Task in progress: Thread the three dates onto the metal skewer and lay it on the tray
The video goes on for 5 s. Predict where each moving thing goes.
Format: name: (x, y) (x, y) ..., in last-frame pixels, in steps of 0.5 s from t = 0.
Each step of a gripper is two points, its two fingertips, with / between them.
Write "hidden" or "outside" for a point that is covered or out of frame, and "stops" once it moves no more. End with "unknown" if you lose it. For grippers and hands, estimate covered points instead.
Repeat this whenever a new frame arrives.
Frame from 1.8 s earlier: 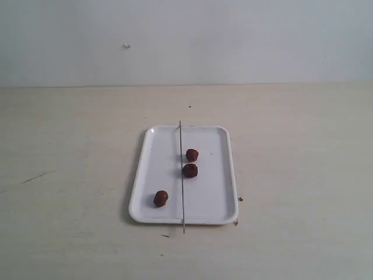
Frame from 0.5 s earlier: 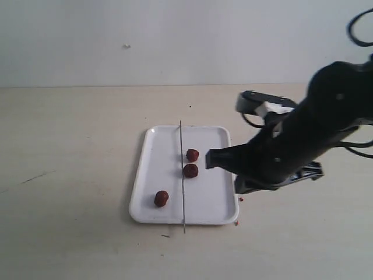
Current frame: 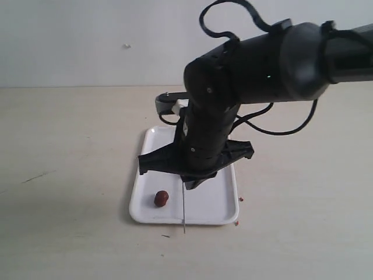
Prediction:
thin metal skewer: (182, 177) (182, 177) (182, 177) (182, 177) (181, 177) (197, 130) (244, 81) (293, 67) (284, 77) (272, 87) (267, 91)
robot's left gripper: outside outside outside outside outside outside outside outside outside outside (58, 138)/(58, 139)
robot's right gripper: (186, 184)/(189, 184) (172, 201)/(192, 198) (172, 200)/(192, 197) (177, 206)/(196, 203) (182, 200)/(186, 200) (193, 166)/(195, 166) (277, 77)/(278, 76) (316, 95)/(317, 94) (287, 114)/(288, 114) (286, 116)/(287, 116) (286, 118)/(286, 117)

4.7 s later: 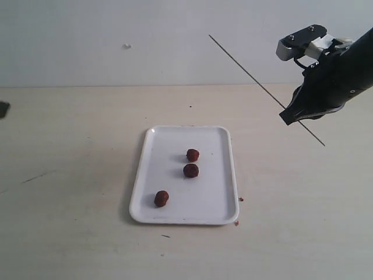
thin metal skewer: (267, 90) (266, 91) (266, 91) (265, 92) (262, 93) (260, 95) (244, 112) (205, 119) stops
dark red date: (161, 198) (161, 199) (162, 199) (162, 183) (161, 145) (160, 106) (143, 56) (145, 46) (143, 48) (145, 50) (150, 42)
robot's left gripper: outside (126, 157)/(126, 157) (163, 173)/(150, 199) (168, 191)/(154, 216) (164, 198)/(157, 210) (176, 109)/(181, 121) (130, 58)/(143, 55) (143, 50)/(152, 41) (141, 52)/(150, 44) (144, 55)/(154, 46) (148, 44)/(158, 35)
robot's right gripper: (286, 117)/(286, 117) (285, 118)/(286, 117) (285, 118)/(286, 117) (285, 118)/(285, 117) (284, 117)/(285, 117) (279, 115)/(280, 115) (259, 139)/(260, 139) (222, 150)/(222, 150) (220, 153)/(221, 153) stops

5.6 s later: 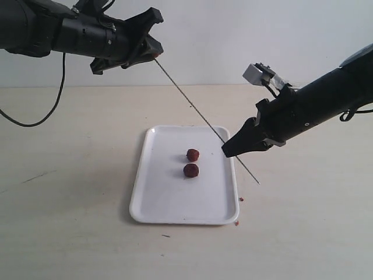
thin metal skewer: (206, 120) (206, 120) (204, 103) (201, 87) (209, 79) (233, 85) (268, 80) stops
dark red date: (154, 52) (152, 50) (170, 60) (188, 70) (208, 79) (230, 86) (264, 80) stops
dark red date: (191, 170) (191, 170) (191, 170) (191, 170) (191, 170) (191, 170) (191, 170) (191, 170) (191, 170) (190, 171) (191, 154)
robot's left gripper: (152, 56)/(162, 48) (150, 54)/(160, 46) (157, 59)/(167, 52) (193, 71)/(204, 66) (186, 89)/(214, 79) (174, 81)/(208, 84) (164, 124)/(192, 143) (175, 150)/(207, 165) (171, 164)/(202, 176) (180, 170)/(201, 177) (183, 172)/(197, 177)
robot's right gripper: (223, 153)/(224, 152) (224, 152)/(224, 152) (223, 145)/(223, 145) (210, 106)/(211, 106) (211, 100)/(212, 100) (244, 107)/(244, 107) (277, 101)/(278, 101) stops

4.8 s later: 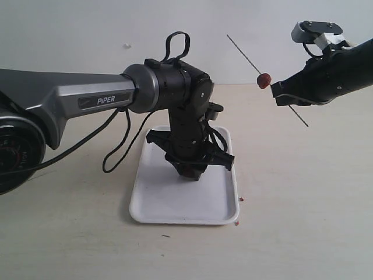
thin metal skewer: (268, 80) (263, 85) (245, 115) (217, 100) (216, 98) (215, 97) (215, 99) (215, 100) (214, 96) (214, 96) (211, 92)
dark red date: (264, 80) (259, 85) (242, 117) (219, 106) (219, 103) (218, 102) (218, 104) (219, 105) (217, 101) (216, 101) (211, 95)
dark red date: (190, 171) (192, 129) (156, 66) (128, 51) (128, 55) (129, 56) (129, 54) (128, 55) (130, 57) (132, 56) (146, 58)
robot's left gripper: (181, 171)/(199, 178) (185, 135)/(197, 138) (160, 71)/(166, 66) (130, 55)/(138, 47) (130, 55)/(138, 47) (131, 54)/(139, 46) (130, 58)/(139, 50) (130, 60)/(138, 52) (132, 60)/(141, 52) (132, 60)/(141, 51) (145, 63)/(153, 55)
robot's right gripper: (277, 101)/(278, 101) (274, 104)/(275, 104) (270, 132)/(271, 131) (248, 123)/(249, 122) (246, 119)/(247, 118) (249, 117)/(249, 116) (246, 123)/(246, 122) (247, 120)/(247, 119) (245, 118)/(245, 117) (242, 119)/(242, 118) (235, 115)/(235, 114)

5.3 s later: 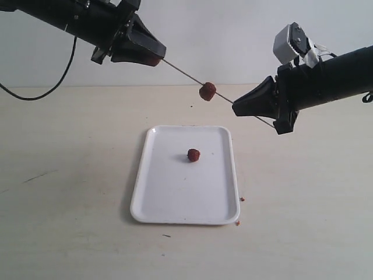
thin metal skewer: (210, 89) (209, 59) (208, 56) (209, 59) (215, 74) (216, 81) (214, 77) (214, 76) (214, 75) (210, 64) (209, 62)
dark red date: (207, 92) (220, 71) (219, 71) (220, 74) (222, 86) (222, 91) (220, 87) (220, 87) (221, 86) (219, 75) (214, 72)
dark red date: (154, 58) (168, 44) (175, 41) (173, 37) (155, 14) (143, 0) (149, 13) (153, 16) (156, 15) (161, 16) (181, 29)
robot's left gripper: (159, 64)/(168, 56) (172, 49)/(180, 39) (179, 44)/(187, 34) (179, 46)/(186, 36) (158, 13)/(166, 1) (144, 1)/outside (150, 19)/(159, 9) (153, 16)/(161, 6) (158, 18)/(166, 7) (164, 19)/(173, 9) (192, 31)/(201, 21)
robot's right gripper: (232, 109)/(232, 108) (232, 90)/(232, 90) (231, 87)/(231, 87) (231, 87)/(232, 87) (233, 105)/(233, 105) (233, 107)/(233, 107) (229, 103)/(230, 103) (229, 103)/(230, 103) (232, 102)/(232, 102) (229, 89)/(230, 89) (223, 79)/(223, 79)

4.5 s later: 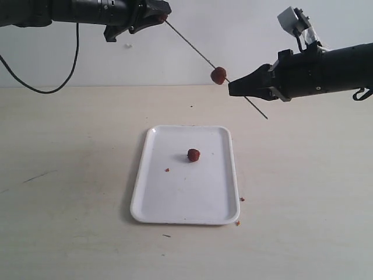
thin metal skewer: (210, 64) (209, 62) (209, 61) (228, 63) (250, 69) (264, 76) (264, 76) (264, 76) (264, 77) (262, 80) (253, 88)
dark red date: (219, 75) (214, 72) (213, 70) (232, 72) (254, 78) (267, 84) (267, 84) (267, 84) (267, 85) (265, 88) (257, 95)
dark red date: (161, 16) (181, 29) (189, 36) (208, 43) (230, 53) (243, 61) (243, 61) (243, 61) (243, 62) (240, 66) (230, 74)
robot's left gripper: (164, 19)/(173, 9) (192, 31)/(201, 21) (175, 37)/(195, 15) (158, 66)/(181, 55) (171, 122)/(198, 136) (193, 139)/(185, 169) (200, 139)/(192, 166) (198, 145)/(192, 164) (196, 148)/(194, 161) (191, 110)/(197, 120) (198, 34)/(207, 24)
robot's right gripper: (229, 89)/(230, 89) (223, 79)/(223, 79) (222, 85)/(223, 85) (229, 85)/(230, 85) (275, 93)/(276, 93) (275, 96)/(276, 95) (275, 96)/(276, 96) (275, 96)/(276, 96) (275, 96)/(276, 96) (274, 99)/(275, 99) (265, 112)/(265, 112)

